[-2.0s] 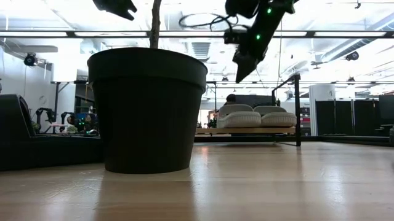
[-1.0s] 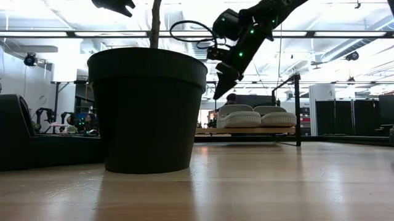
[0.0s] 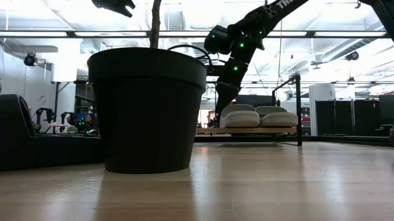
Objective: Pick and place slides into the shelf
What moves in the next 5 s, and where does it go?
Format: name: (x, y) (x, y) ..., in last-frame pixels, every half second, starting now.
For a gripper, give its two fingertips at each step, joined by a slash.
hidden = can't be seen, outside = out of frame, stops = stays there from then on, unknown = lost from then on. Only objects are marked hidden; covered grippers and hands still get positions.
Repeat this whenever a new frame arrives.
robot's left gripper: (131, 16)/(133, 8) (131, 16)/(132, 8) (137, 10)/(139, 1) outside outside (119, 8)/outside (107, 1)/outside outside stops
robot's right gripper: (218, 111)/(218, 111) (218, 98)/(218, 98) (248, 48)/(248, 48) outside outside (307, 9)/(307, 9) outside outside outside/(392, 14) outside outside

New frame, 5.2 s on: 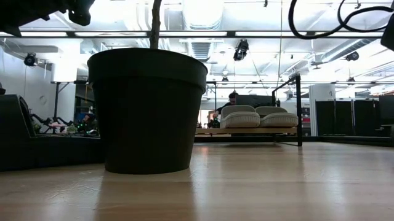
black slide sandal: hidden hidden hidden hidden hidden (300, 22) (293, 9) hidden hidden hidden hidden
robot's right gripper: outside outside outside outside outside (298, 6)/(298, 6) outside outside outside outside outside

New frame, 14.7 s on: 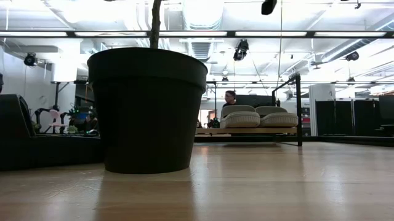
black slide sandal: hidden hidden hidden hidden (165, 5) (169, 10) stops
robot's left gripper: outside outside outside outside outside/(159, 1) (160, 18)/(160, 19) stops

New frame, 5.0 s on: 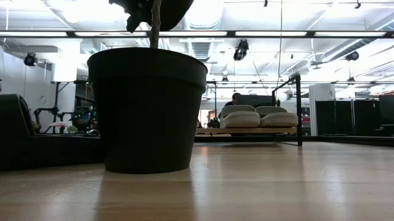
black slide sandal: (171, 11) (178, 10) (204, 8) (226, 10) (207, 10) (195, 10) hidden hidden hidden (156, 2) (162, 4)
robot's left gripper: (159, 18)/(159, 19) (156, 6)/(158, 15) outside outside/(144, 1) outside/(145, 2) outside outside outside outside outside (148, 2)/(149, 3)
robot's right gripper: outside outside outside outside (232, 0)/outside outside outside outside outside outside outside

